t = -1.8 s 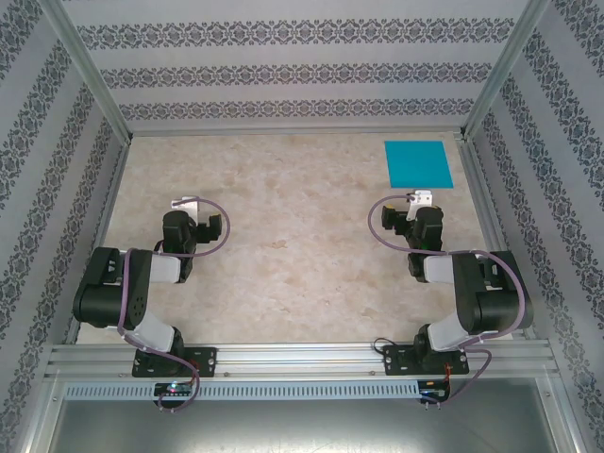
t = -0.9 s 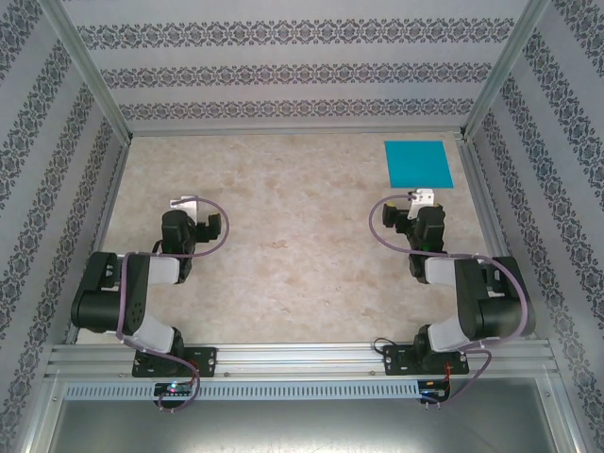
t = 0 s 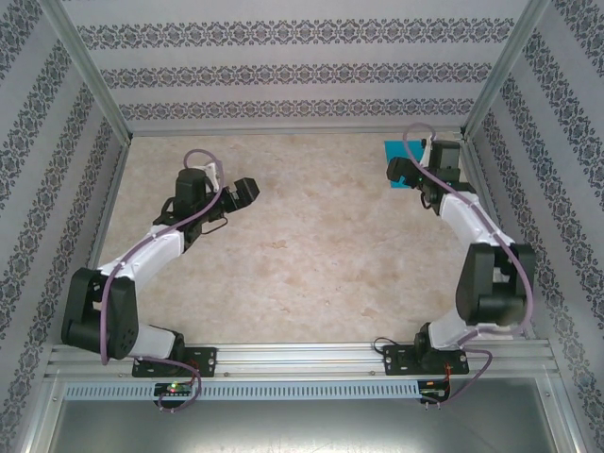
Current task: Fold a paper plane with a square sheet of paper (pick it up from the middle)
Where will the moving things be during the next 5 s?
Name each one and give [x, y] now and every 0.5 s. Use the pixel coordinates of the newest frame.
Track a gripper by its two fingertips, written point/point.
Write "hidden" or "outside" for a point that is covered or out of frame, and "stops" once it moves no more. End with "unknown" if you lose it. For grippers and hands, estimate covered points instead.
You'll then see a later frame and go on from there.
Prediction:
teal square paper sheet: [417, 164] [417, 164] [417, 164] [417, 164] [416, 165] [414, 168] [411, 170] [411, 171] [411, 171] [407, 172] [397, 178]
robot's left gripper: [233, 196]/[256, 186] [270, 194]/[292, 183] [283, 195]/[304, 184] [285, 197]/[307, 186] [285, 199]/[307, 190] [283, 202]/[307, 194] [281, 207]/[304, 199] [280, 206]/[304, 199] [279, 209]/[303, 202] [279, 209]/[303, 202] [275, 211]/[299, 206]
robot's right gripper: [396, 166]/[426, 174] [400, 161]/[428, 168] [402, 169]/[430, 172] [401, 174]/[429, 175] [396, 180]/[424, 179] [389, 184]/[417, 182] [376, 189]/[402, 189] [395, 173]/[421, 178] [393, 179]/[417, 183] [385, 183]/[409, 186] [371, 190]/[395, 191]

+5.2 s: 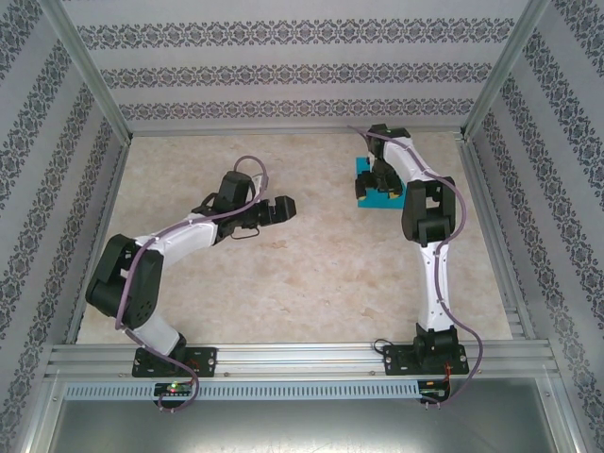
teal square paper sheet: [388, 183] [376, 194] [356, 213] [338, 239] [331, 249] [331, 251] [331, 250] [330, 250] [329, 249] [328, 249] [308, 231]
robot's left gripper: [270, 215]/[294, 209] [261, 218]/[286, 213] [255, 219]/[280, 215] [244, 237]/[269, 233] [240, 241]/[266, 237] [243, 246]/[269, 242] [247, 245]/[273, 239] [248, 245]/[273, 239] [248, 245]/[273, 239] [248, 244]/[273, 239] [242, 234]/[268, 228]
robot's right gripper: [365, 199]/[389, 198] [351, 214]/[374, 213] [330, 234]/[354, 233] [309, 262]/[334, 261] [302, 266]/[331, 266] [320, 248]/[350, 252] [317, 247]/[346, 250] [318, 247]/[345, 249] [317, 247]/[341, 248] [325, 246]/[336, 246] [308, 224]/[313, 225]

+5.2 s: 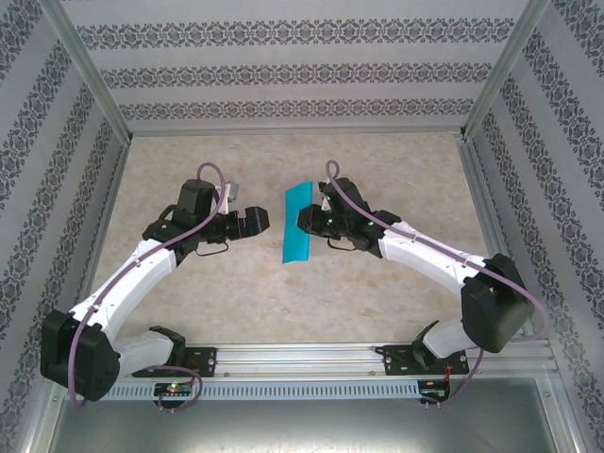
teal square paper sheet: [298, 222] [308, 244] [315, 248] [318, 252] [320, 254] [322, 257] stops
robot's left gripper: [243, 227]/[269, 221] [270, 237]/[288, 231] [295, 247]/[305, 244] [307, 253]/[311, 252] [309, 255]/[313, 255] [311, 253]/[315, 253] [312, 252]/[317, 251] [310, 248]/[317, 248] [306, 246]/[313, 245] stops
robot's right gripper: [300, 220]/[304, 221] [311, 240]/[314, 243] [320, 245]/[323, 248] [323, 248]/[326, 250] [323, 252]/[330, 257] [329, 255]/[338, 260] [334, 257]/[342, 261] stops

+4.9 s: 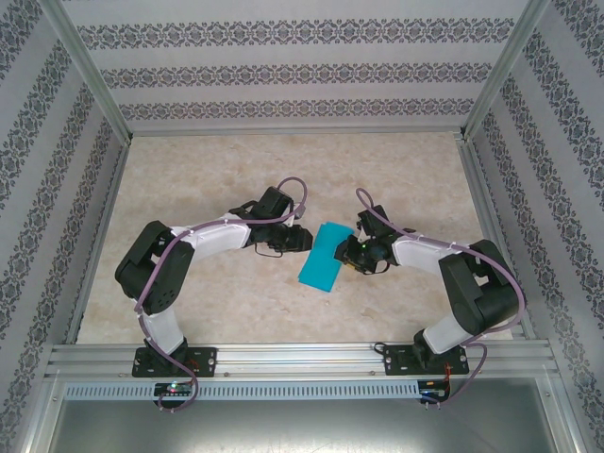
robot's left gripper: [303, 247]/[311, 247] [303, 247]/[311, 247] [304, 247]/[312, 247] [304, 247]/[312, 247] [304, 248]/[312, 248] [304, 248]/[312, 248] [304, 248]/[312, 248] [305, 251]/[313, 250] [306, 251]/[313, 250] [307, 251]/[314, 251] [317, 249]/[321, 249]

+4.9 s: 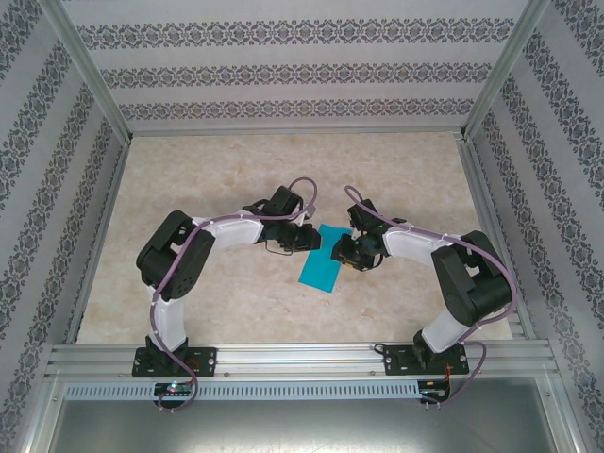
robot's right gripper: [335, 259]/[344, 263] [335, 259]/[344, 263] [332, 258]/[344, 263] [335, 245]/[343, 249] [332, 248]/[336, 251] [335, 253]/[339, 256] [336, 256]/[338, 257] [328, 258]/[330, 259] [335, 268]/[337, 269] [331, 256]/[332, 256] [325, 270]/[325, 270]

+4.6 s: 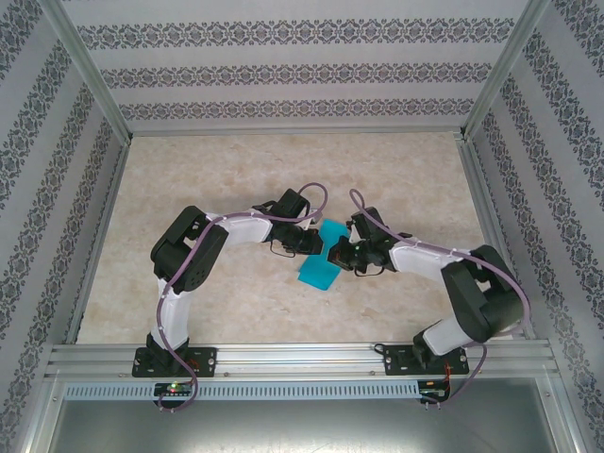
robot's right gripper: [329, 260]/[329, 260] [324, 271]/[325, 271] [327, 285]/[327, 285] [326, 281]/[326, 281] [324, 286]/[324, 286] [329, 297]/[329, 297] [332, 258]/[332, 258] [336, 259]/[336, 259] [352, 259]/[352, 259] [334, 247]/[334, 247] [348, 248]/[348, 248]

